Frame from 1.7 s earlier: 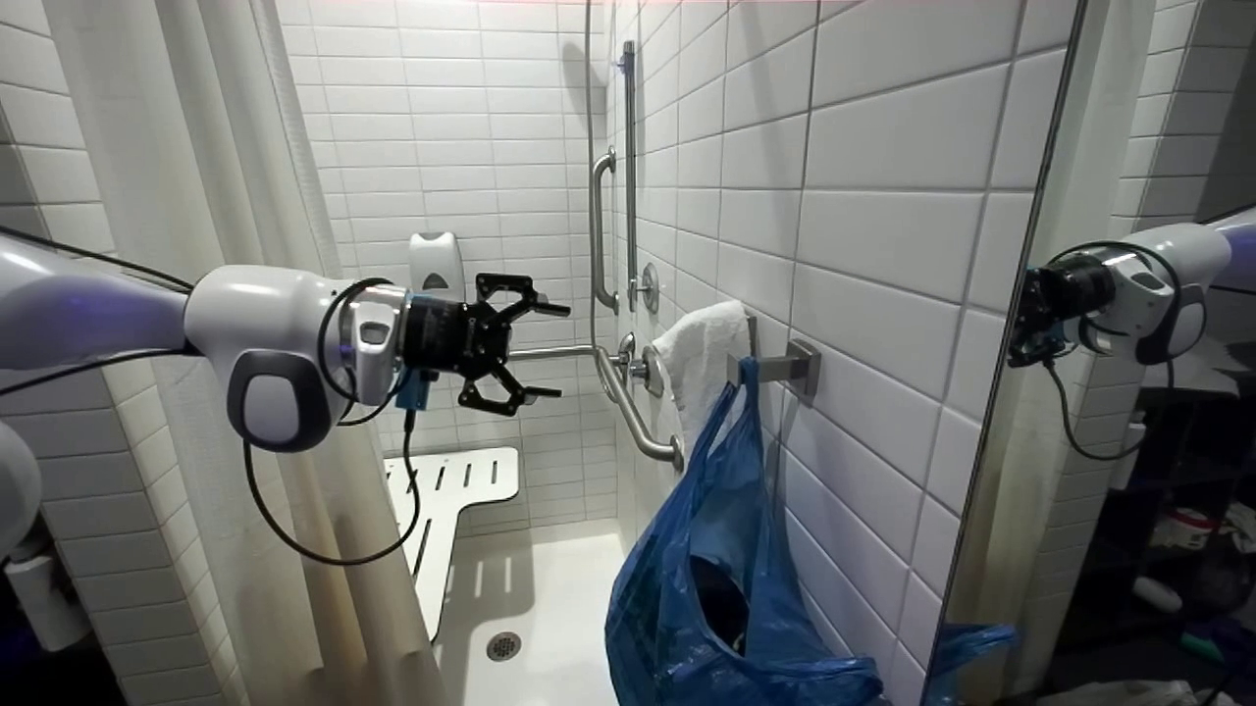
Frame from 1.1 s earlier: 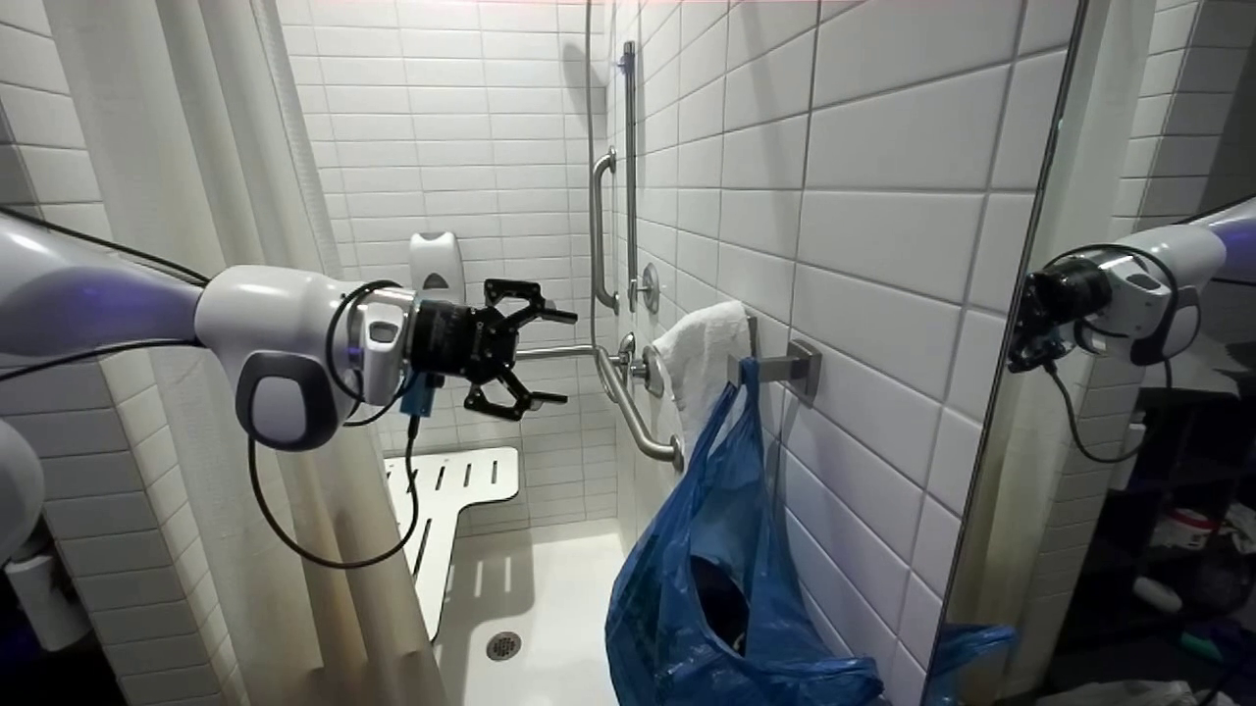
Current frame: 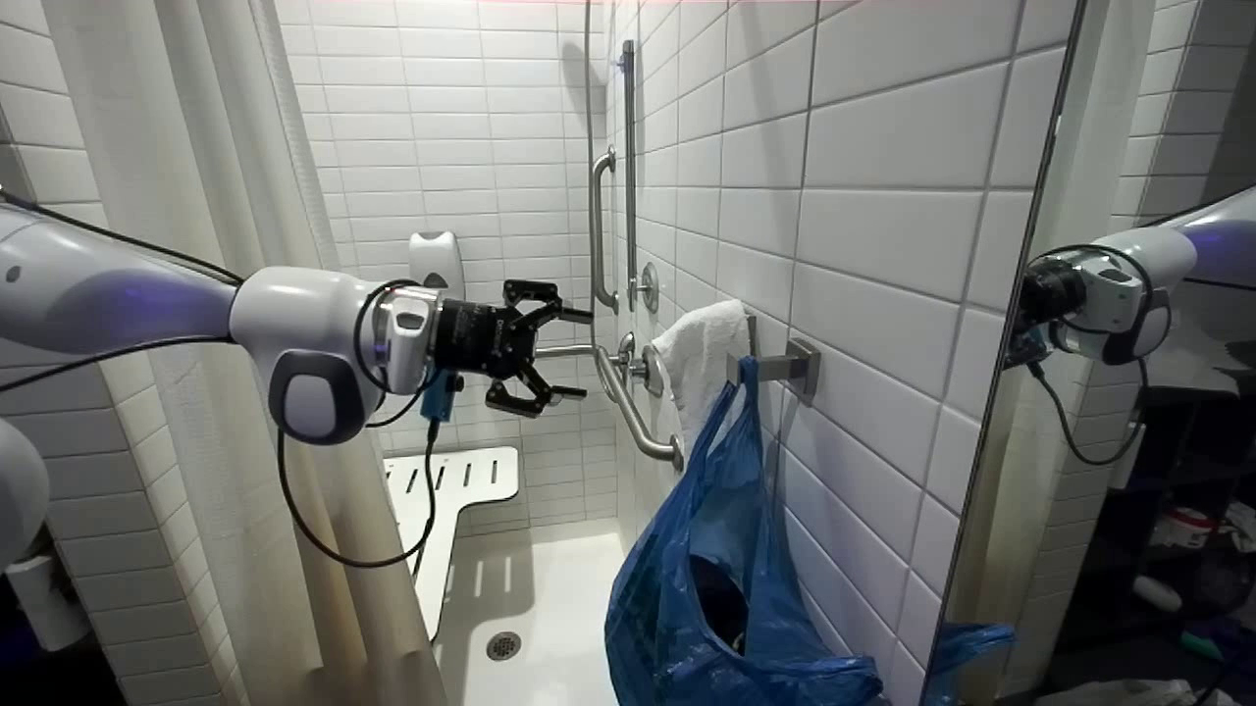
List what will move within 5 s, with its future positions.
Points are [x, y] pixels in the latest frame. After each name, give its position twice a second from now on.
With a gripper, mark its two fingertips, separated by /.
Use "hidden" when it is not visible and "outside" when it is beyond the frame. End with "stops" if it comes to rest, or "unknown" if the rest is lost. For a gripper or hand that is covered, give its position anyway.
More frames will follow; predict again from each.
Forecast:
gripper: [587, 394]/[593, 324] [600, 394]/[602, 326] [627, 396]/[627, 330] [629, 390]/[628, 326] [632, 373]/[629, 309] [632, 372]/[629, 308] [632, 372]/[629, 308] [632, 372]/[629, 308] [632, 372]/[629, 309] [641, 377]/[639, 312] [645, 372]/[642, 309]

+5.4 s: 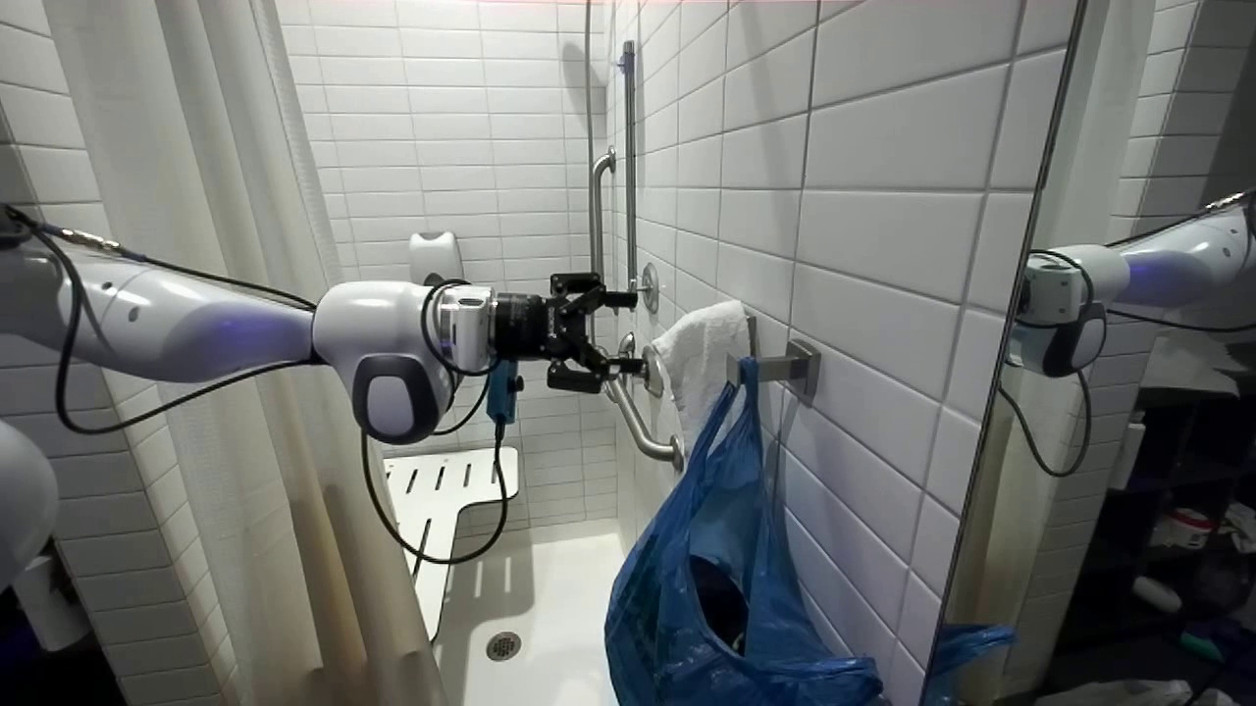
gripper: [643, 364]/[638, 304] [662, 360]/[656, 302] [677, 354]/[669, 299] [659, 342]/[647, 294] [661, 343]/[648, 298] [679, 353]/[667, 310] [679, 355]/[665, 316] [681, 365]/[667, 328] [688, 362]/[679, 338] [684, 343]/[683, 340] [683, 324]/[682, 322]

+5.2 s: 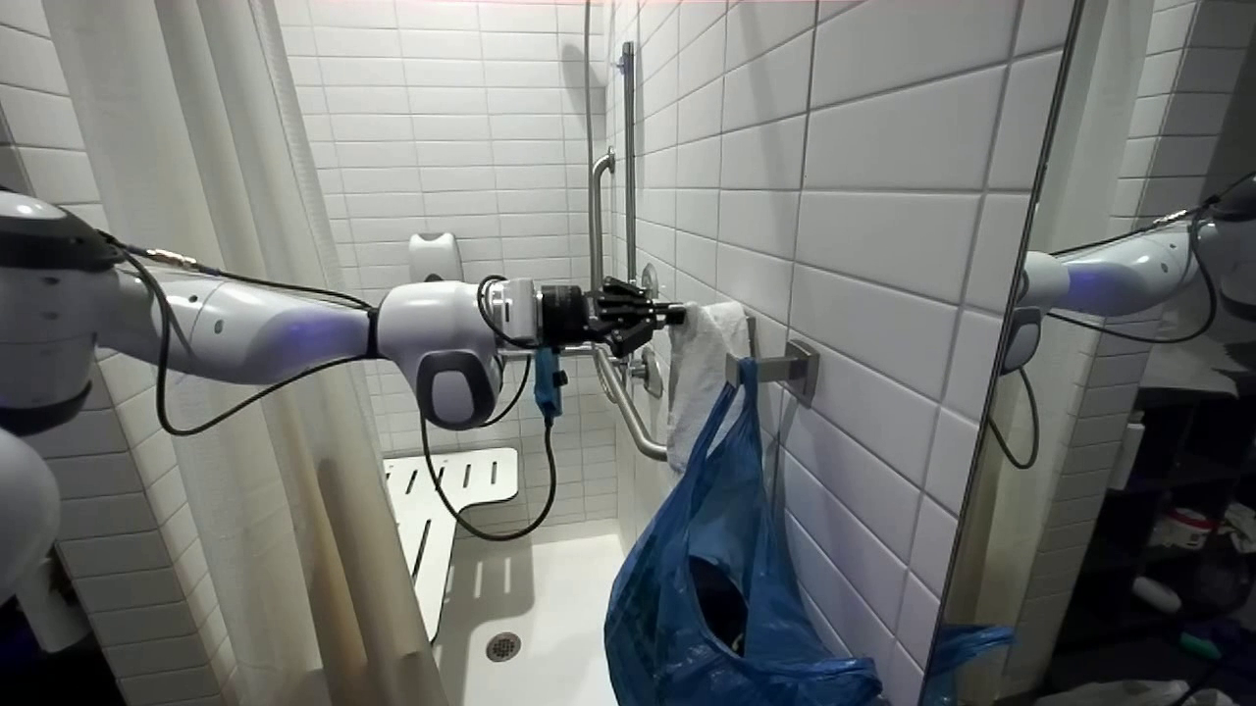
white towel: [704, 377] [702, 357] [687, 335] [689, 312] [691, 290] [683, 279] [669, 276] [669, 281] [667, 284] [669, 289] [681, 298]
gripper: [684, 315]/[683, 312] [690, 274]/[689, 271] [679, 218]/[678, 215] [686, 160]/[685, 156] [691, 125]/[690, 121] [679, 99]/[678, 95] [660, 70]/[658, 66] [659, 79]/[658, 74] [658, 80]/[656, 75] [670, 96]/[669, 91] [716, 126]/[715, 120]

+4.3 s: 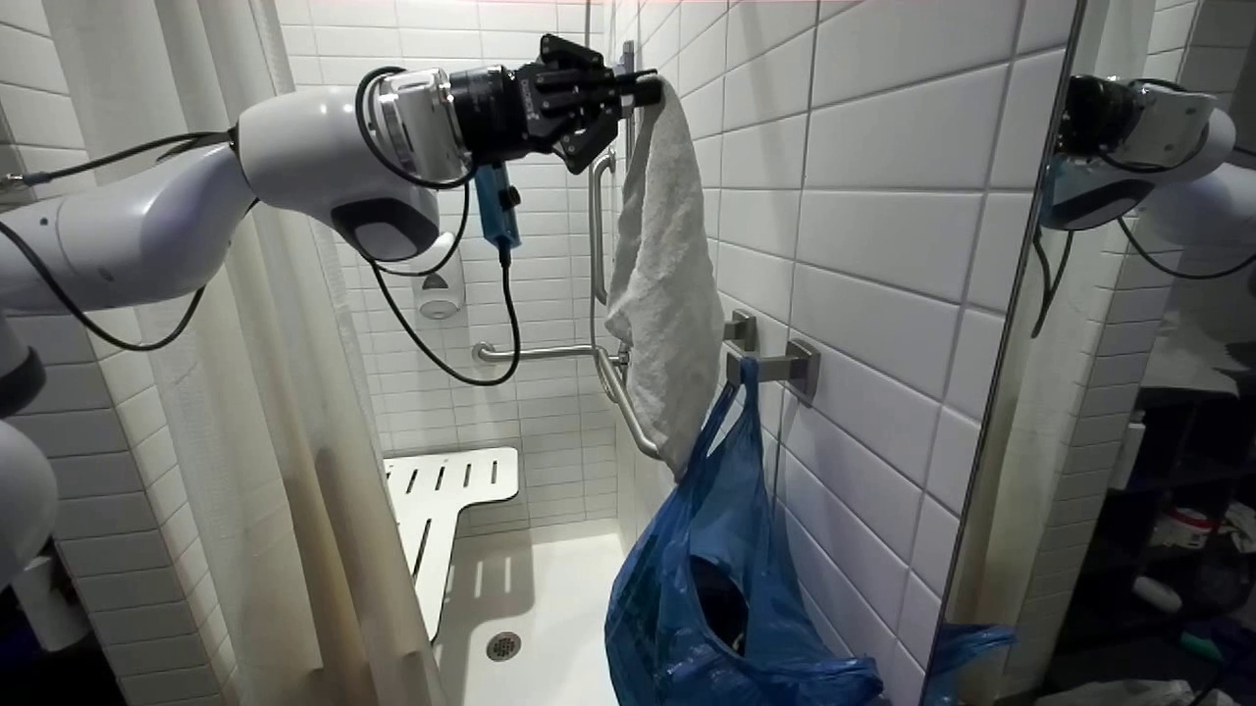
white towel: [665, 286] [677, 295] [689, 304] [701, 312] [714, 318] [727, 329] [737, 350] [740, 363] [749, 368] [745, 391] [732, 420]
gripper: [663, 88]/[661, 82] [700, 116]/[699, 111] [735, 133]/[733, 127] [744, 133]/[742, 126] [758, 135]/[756, 128] [789, 152]/[788, 145] [806, 184]/[804, 178] [805, 213]/[804, 207] [832, 238]/[831, 233] [862, 244]/[860, 228] [851, 249]/[842, 181]

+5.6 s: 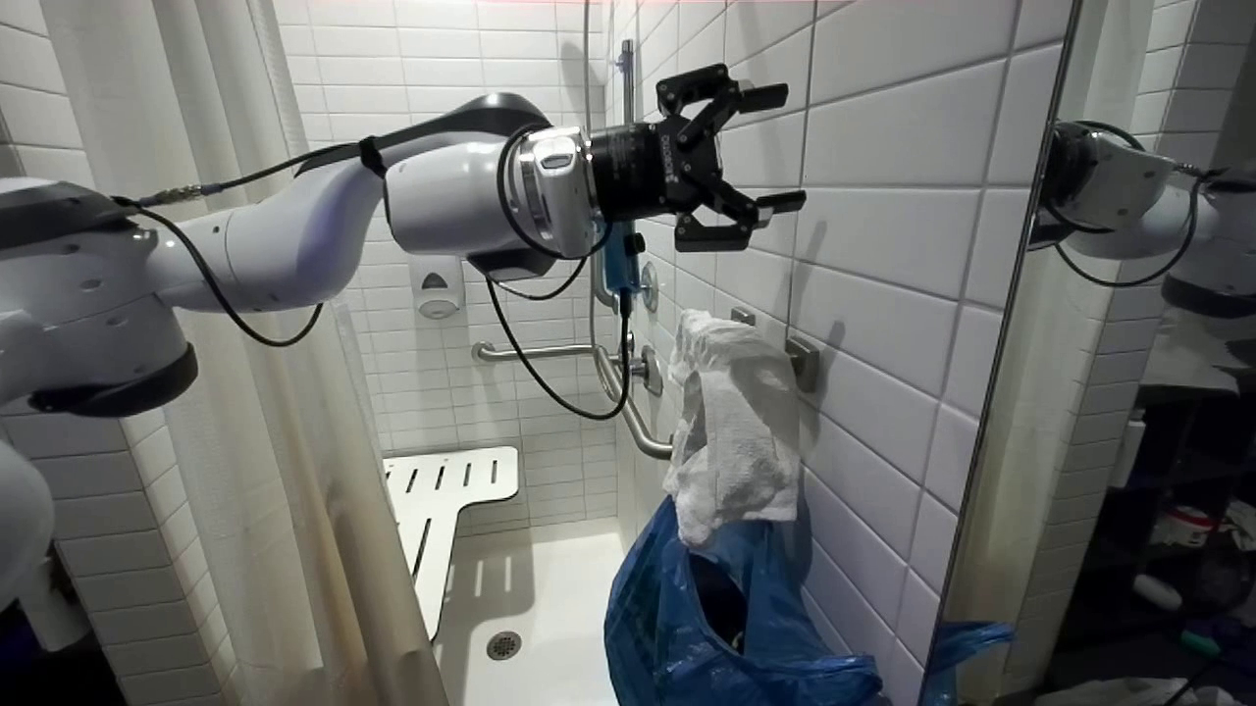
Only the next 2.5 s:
gripper: [804, 192]/[787, 95] [742, 133]/[719, 40] [719, 119]/[695, 29] [694, 121]/[668, 35] [685, 122]/[660, 37] [687, 164]/[664, 88]

